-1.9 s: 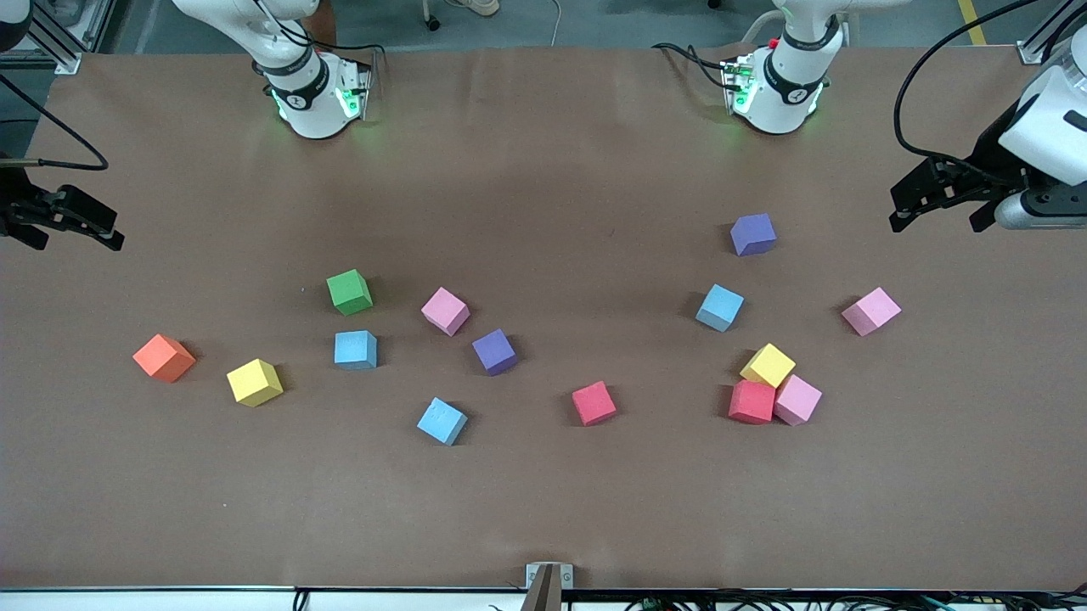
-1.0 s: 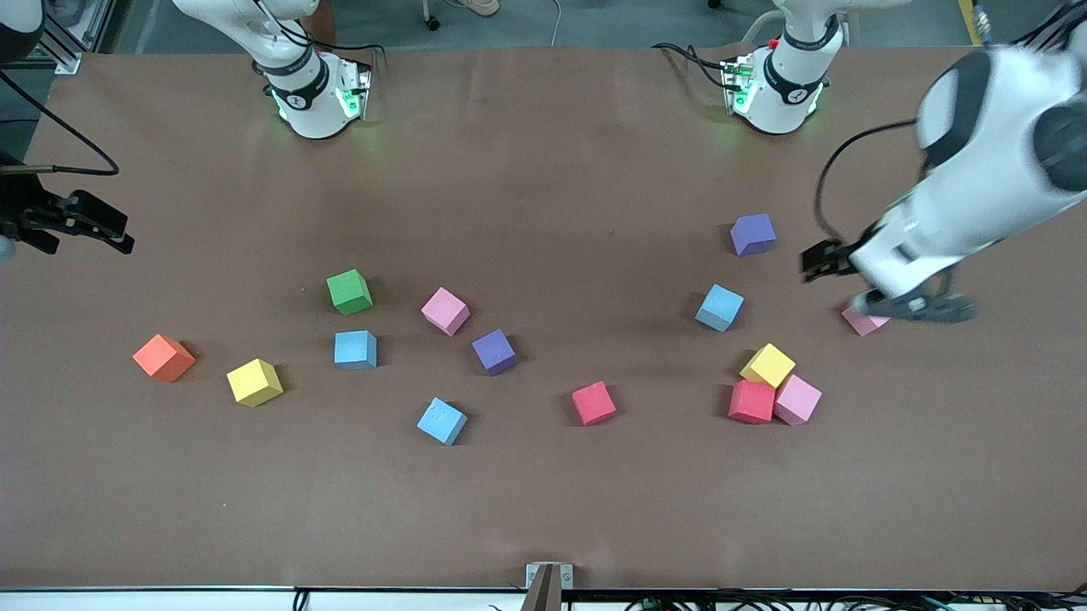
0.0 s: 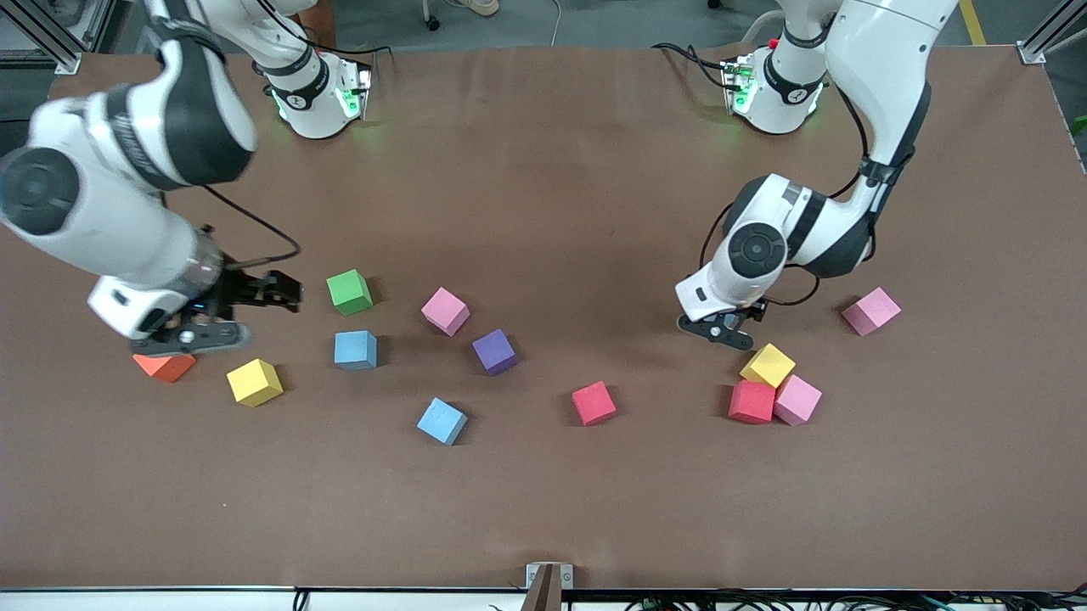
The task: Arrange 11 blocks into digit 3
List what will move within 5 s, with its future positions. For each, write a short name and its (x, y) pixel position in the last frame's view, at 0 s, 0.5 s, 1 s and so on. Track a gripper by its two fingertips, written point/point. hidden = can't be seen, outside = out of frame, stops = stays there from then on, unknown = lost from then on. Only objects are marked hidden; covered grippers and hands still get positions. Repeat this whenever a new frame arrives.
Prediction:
light blue block: (720, 307) (720, 307) (720, 309) (720, 321) (703, 318) (662, 296) (614, 278) (577, 263) (545, 237) (530, 219) (530, 213)
purple block: (494, 351) (494, 351) (494, 351) (494, 351) (494, 351) (494, 351) (494, 351) (494, 351) (494, 351) (494, 351) (467, 369)
robot's left gripper: (695, 300)/(739, 315) (699, 299)/(742, 314) (705, 302)/(731, 310) (724, 317)/(731, 317) (712, 319)/(718, 316) (667, 298)/(669, 292) (612, 278)/(612, 272) (578, 267)/(577, 262) (546, 237)/(544, 231) (531, 221)/(530, 216) (529, 214)/(528, 209)
robot's right gripper: (236, 315)/(296, 307) (343, 316)/(398, 314) (439, 302)/(487, 293) (476, 323)/(521, 313) (480, 344)/(523, 331) (478, 356)/(521, 340) (476, 360)/(519, 341) (474, 361)/(515, 341) (476, 359)/(517, 340) (481, 362)/(505, 348) (460, 377)/(486, 370)

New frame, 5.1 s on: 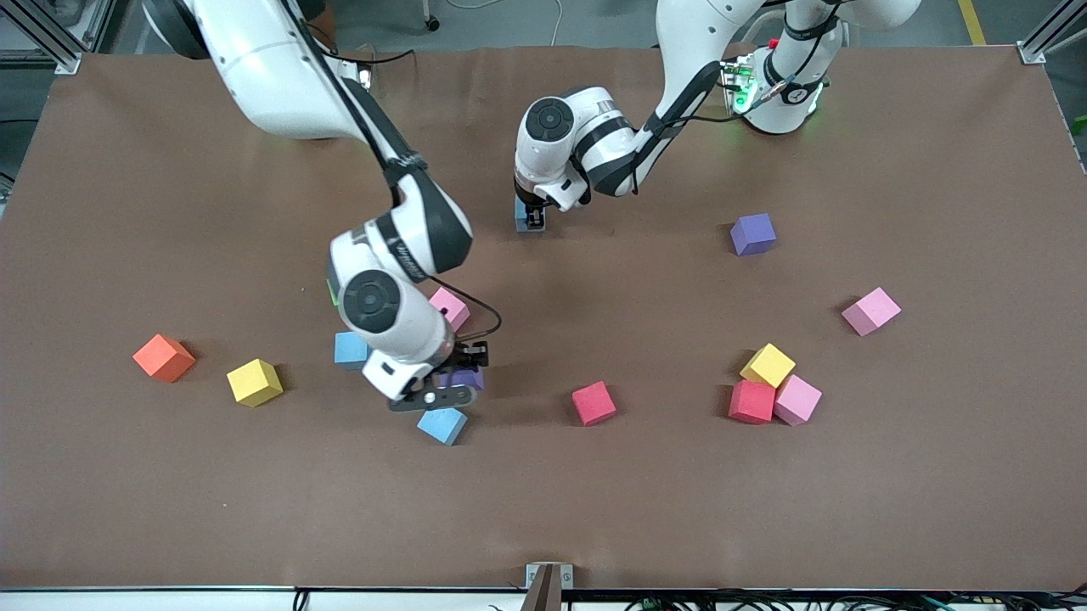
purple block: (460, 373) (437, 361) (413, 351) (398, 316) (423, 263) (435, 222) (455, 218) (478, 215) (491, 210) stops
robot's left gripper: (529, 214)/(528, 209) (528, 213)/(528, 208) (536, 223)/(534, 187) (536, 212)/(535, 172) (612, 296)/(623, 252) (710, 318)/(744, 284) (776, 329)/(814, 298) (741, 276)/(786, 255) (753, 259)/(796, 243) (728, 249)/(769, 238) (729, 245)/(771, 236)
robot's right gripper: (448, 371)/(476, 367) (426, 351)/(454, 357) (402, 345)/(430, 355) (388, 298)/(408, 321) (422, 247)/(430, 274) (436, 210)/(438, 235) (460, 206)/(458, 230) (480, 203)/(478, 226) (492, 200)/(491, 222) stops

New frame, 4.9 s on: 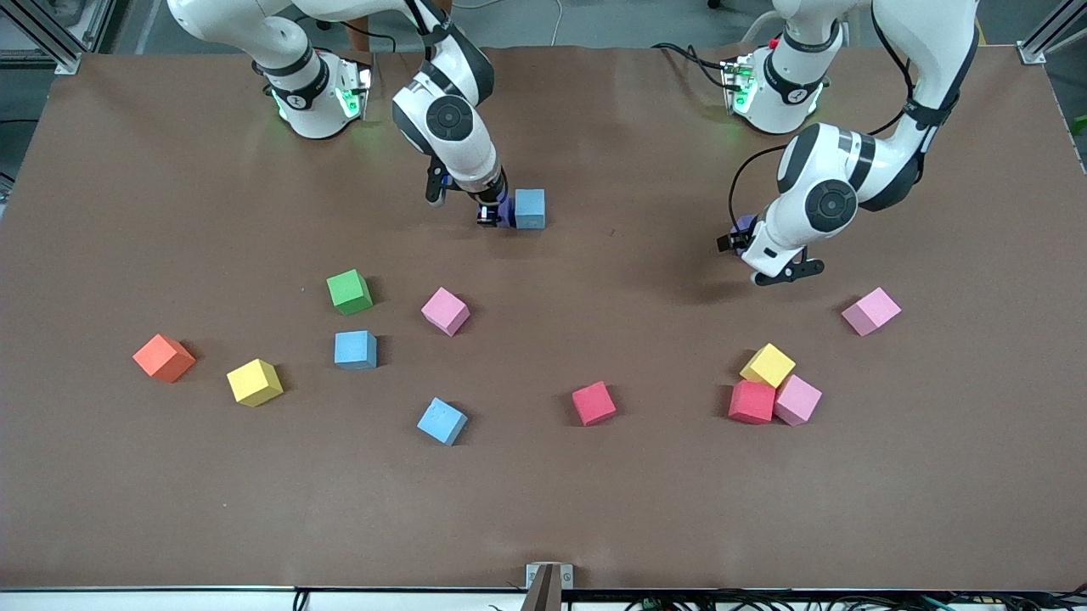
purple block: (752, 234) (752, 234) (753, 234) (755, 244) (723, 256) (635, 251) (575, 238) (567, 225) (560, 202) (558, 195) (559, 191)
robot's left gripper: (728, 246)/(769, 237) (736, 242)/(779, 234) (736, 234)/(779, 225) (751, 239)/(766, 235) (731, 254)/(735, 250) (629, 253)/(631, 246) (566, 245)/(565, 240) (564, 229)/(563, 224) (552, 202)/(552, 198) (559, 198)/(559, 194) (554, 193)/(554, 189)
robot's right gripper: (498, 198)/(496, 220) (500, 199)/(498, 221) (502, 200)/(500, 222) (509, 191)/(506, 226) (506, 192)/(502, 230) (500, 180)/(497, 220) (477, 223)/(471, 264) (461, 271)/(456, 312) (476, 272)/(480, 312) (468, 270)/(490, 304) (434, 295)/(464, 325)

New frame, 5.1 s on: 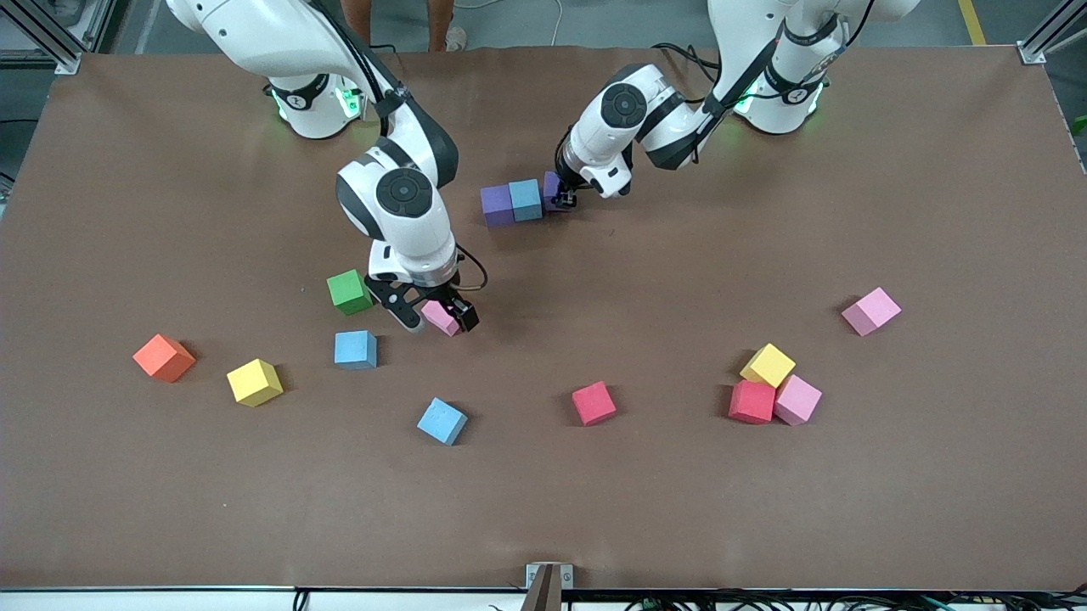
pink block: (445, 311) (445, 311) (445, 311) (445, 311) (445, 311) (446, 311) (452, 311) (476, 299) (493, 284) (494, 275) (502, 259)
robot's left gripper: (555, 193)/(556, 188) (555, 195)/(554, 191) (553, 195)/(553, 190) (556, 202)/(556, 197) (553, 200)/(552, 196) (550, 199)/(550, 195) (555, 216)/(551, 181) (555, 213)/(551, 175) (555, 203)/(554, 163) (621, 287)/(629, 246) (753, 388)/(771, 347)
robot's right gripper: (433, 298)/(464, 327) (418, 308)/(452, 335) (426, 296)/(460, 324) (426, 296)/(460, 322) (429, 298)/(462, 324) (434, 302)/(460, 322) (438, 306)/(459, 319) (463, 295)/(489, 301) (480, 276)/(506, 278) (476, 273)/(502, 274) (488, 258)/(514, 258)

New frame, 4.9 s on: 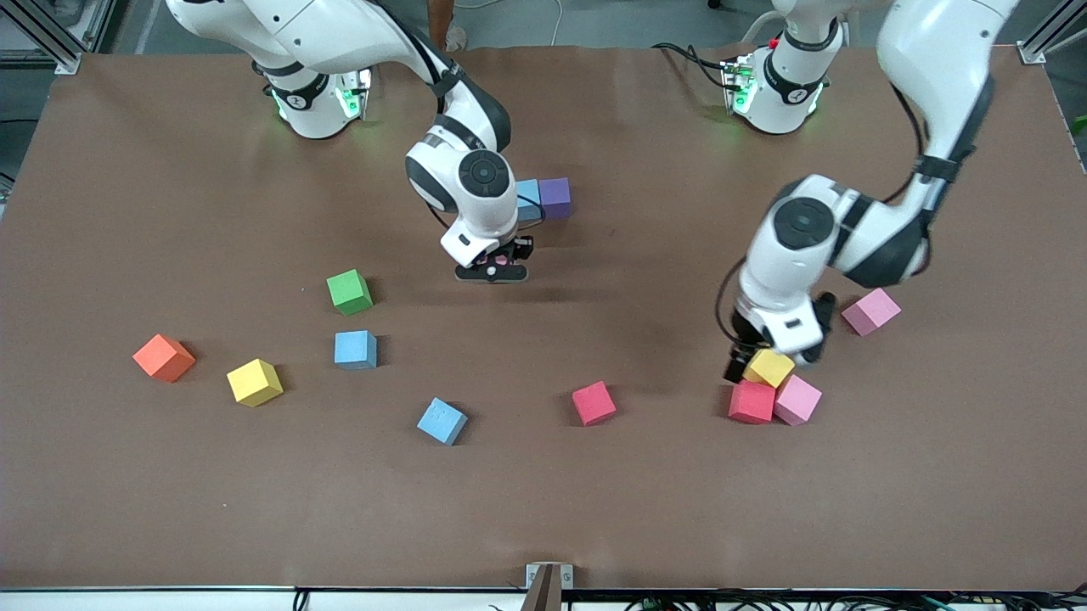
pink block: (501, 260) (504, 254) (503, 251) (503, 247) (503, 243) (503, 242) stops
pink block: (871, 311) (871, 311) (871, 311) (871, 311) (871, 311) (872, 312) (870, 315) (862, 326) (833, 336) (827, 348) (777, 348)
robot's left gripper: (733, 378)/(749, 337) (858, 382)/(898, 351) (904, 348)/(938, 316) (867, 328)/(899, 298) (864, 319)/(897, 292) (871, 323)/(901, 296) (875, 322)/(884, 310) (874, 331)/(876, 326) (837, 341)/(839, 335) (837, 353)/(838, 347) (789, 355)/(790, 349)
robot's right gripper: (485, 261)/(511, 261) (488, 256)/(513, 253) (486, 253)/(511, 250) (486, 248)/(511, 245) (487, 245)/(512, 242) (488, 244)/(513, 241) stops

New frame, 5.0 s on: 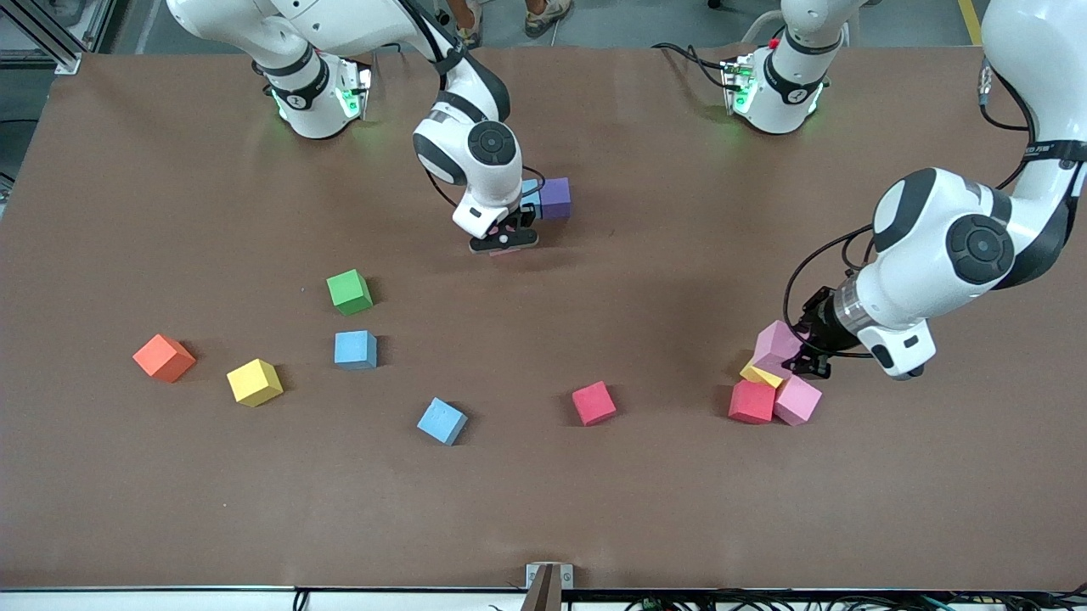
pink block: (778, 348) (734, 358) (699, 363) stops
robot's left gripper: (790, 355)/(791, 349) (742, 364)/(744, 359) (704, 367)/(706, 363) stops
robot's right gripper: (488, 236)/(513, 232) (488, 236)/(513, 232) (480, 235)/(521, 229) (467, 269)/(514, 268) (407, 348)/(452, 364) (407, 403)/(446, 425) (418, 402)/(456, 424) (413, 405)/(451, 428) (419, 407)/(458, 429) (420, 411)/(457, 432) (426, 414)/(456, 431)

